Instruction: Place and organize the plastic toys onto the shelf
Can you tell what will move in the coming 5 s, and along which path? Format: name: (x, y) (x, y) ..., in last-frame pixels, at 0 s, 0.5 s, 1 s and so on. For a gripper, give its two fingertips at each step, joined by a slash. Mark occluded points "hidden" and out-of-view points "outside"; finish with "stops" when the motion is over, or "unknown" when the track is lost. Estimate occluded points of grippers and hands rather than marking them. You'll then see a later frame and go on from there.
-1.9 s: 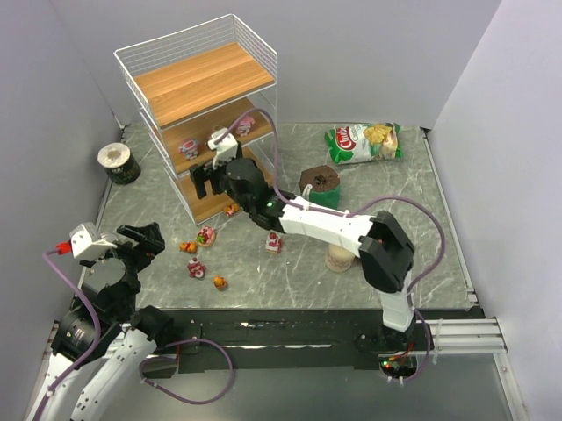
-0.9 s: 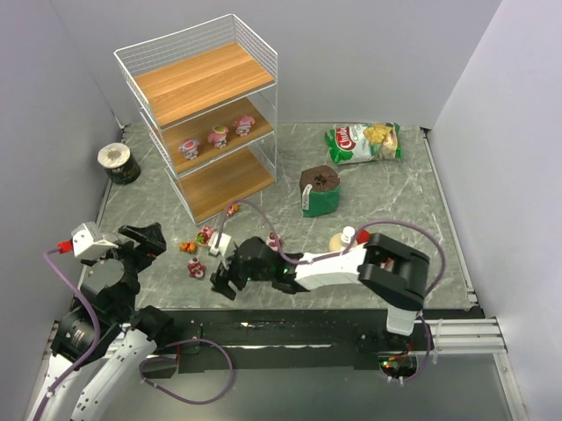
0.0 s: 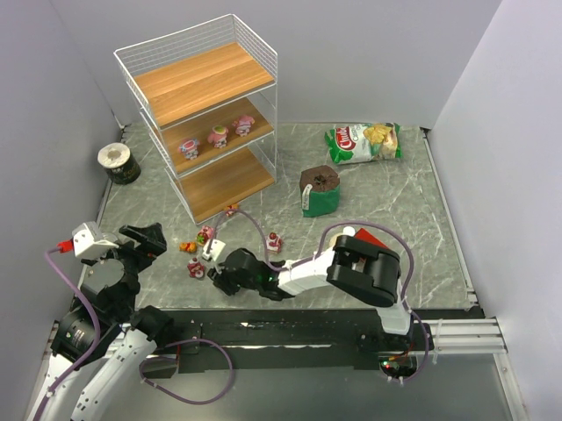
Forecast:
robot's right gripper: (214, 281)/(219, 274) (212, 172)/(220, 166) (225, 94)/(235, 89) (237, 79)/(247, 74) (233, 78)/(243, 73) (232, 76)/(242, 71) (235, 76)/(246, 72) (241, 77)/(251, 74) stops

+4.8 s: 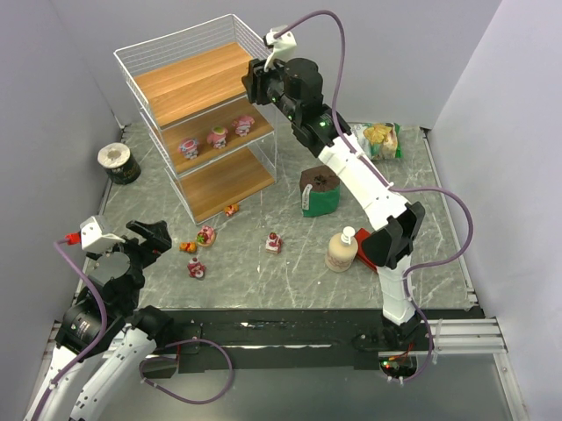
robot's right gripper: (242, 78)/(255, 74) (241, 78)/(254, 73) (238, 74)/(250, 70) (233, 80)/(260, 70) (241, 92)/(268, 81) (267, 134)/(292, 123) (219, 230)/(237, 213) (224, 222)/(243, 213) (228, 210)/(244, 214) (226, 206)/(238, 218) (226, 203)/(235, 215)

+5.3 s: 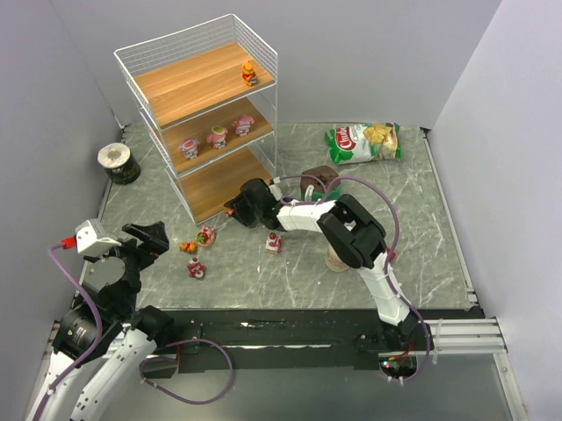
yellow bear figurine in red shirt: (231, 210) (231, 210) (234, 197) (240, 174) (238, 144) hidden (216, 93) (214, 91) (212, 90) hidden hidden
robot's right gripper: (227, 205)/(234, 214) (229, 208)/(233, 213) (234, 207)/(239, 211) (235, 175)/(242, 175) (232, 130)/(240, 127) (213, 104)/(221, 100) (210, 97)/(219, 93) (210, 95)/(218, 90) (209, 96)/(217, 90) (207, 96)/(214, 90) (205, 95)/(213, 88)

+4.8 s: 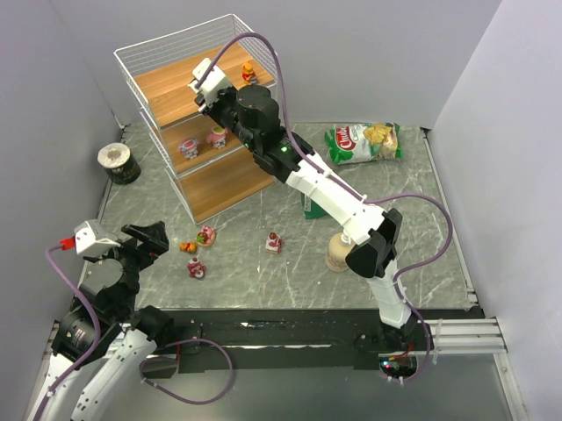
yellow bear figurine in red shirt: (188, 247) (188, 247) (188, 247) (188, 247) (188, 247) (188, 247) (188, 247) (188, 247) (188, 247) (187, 248) (186, 236)
robot's left gripper: (135, 238)/(160, 222) (135, 238)/(160, 222) (135, 238)/(160, 222) (135, 238)/(160, 222) (135, 238)/(160, 222) (136, 237)/(162, 221) (167, 242)/(193, 224) (161, 259)/(170, 240) (177, 253)/(183, 239) (181, 243)/(182, 242) (179, 229)/(180, 228)
robot's right gripper: (206, 95)/(212, 88) (205, 97)/(215, 86) (203, 99)/(221, 82) (218, 106)/(232, 95) (232, 88)/(232, 88) (260, 130)/(269, 125) (262, 198)/(274, 192) (277, 195)/(290, 191) (292, 190)/(305, 187) (295, 188)/(308, 185) (274, 203)/(289, 194)

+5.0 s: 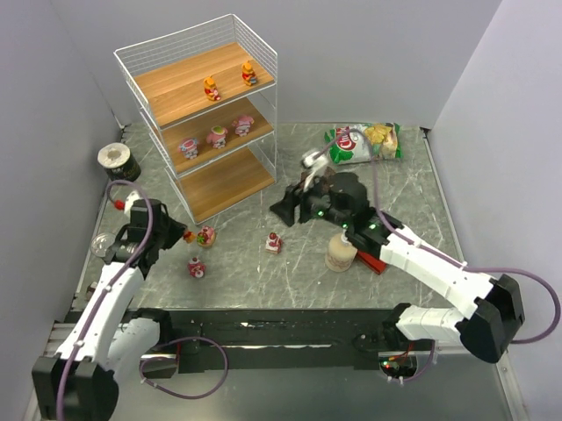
yellow bear figurine in red shirt: (186, 235) (198, 235) hidden hidden hidden hidden hidden (215, 248) stops
robot's left gripper: (181, 228)/(183, 227) (194, 221)/(195, 220) (192, 219)/(194, 218) (187, 216)/(189, 215) (182, 216)/(184, 216) (184, 217)/(186, 216) (175, 226)/(192, 217) (191, 229)/(205, 224) (209, 236)/(214, 235) stops
robot's right gripper: (270, 207)/(284, 197) (224, 243)/(236, 223) (190, 237)/(206, 219) (186, 234)/(201, 219) (183, 230)/(193, 220) (182, 231)/(190, 222) (190, 231)/(197, 223) (209, 257)/(213, 248) (207, 255)/(211, 245) (208, 256)/(212, 246) (200, 252)/(209, 236)

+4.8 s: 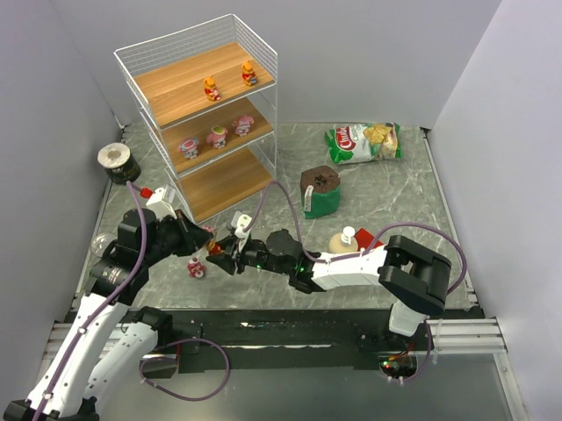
yellow bear figurine in red shirt: (212, 247) hidden hidden (209, 248) hidden hidden hidden (212, 240) (216, 154) (190, 101) (179, 103)
robot's left gripper: (212, 235)/(212, 235) (213, 237)/(213, 237) (211, 241)/(211, 241) (211, 242)/(211, 242) (210, 240)/(210, 240) (209, 241)/(209, 241) (209, 240)/(209, 240) (178, 235)/(203, 228) (141, 241)/(164, 223) (141, 237)/(166, 219) (138, 235)/(163, 217)
robot's right gripper: (206, 256)/(211, 245) (199, 249)/(207, 235) (196, 259)/(204, 240) (205, 262)/(211, 243) (203, 256)/(208, 243) (201, 257)/(207, 243) (204, 255)/(207, 247) (205, 248)/(208, 242) (203, 155)/(209, 149) (168, 93)/(175, 87) (164, 100)/(171, 95)

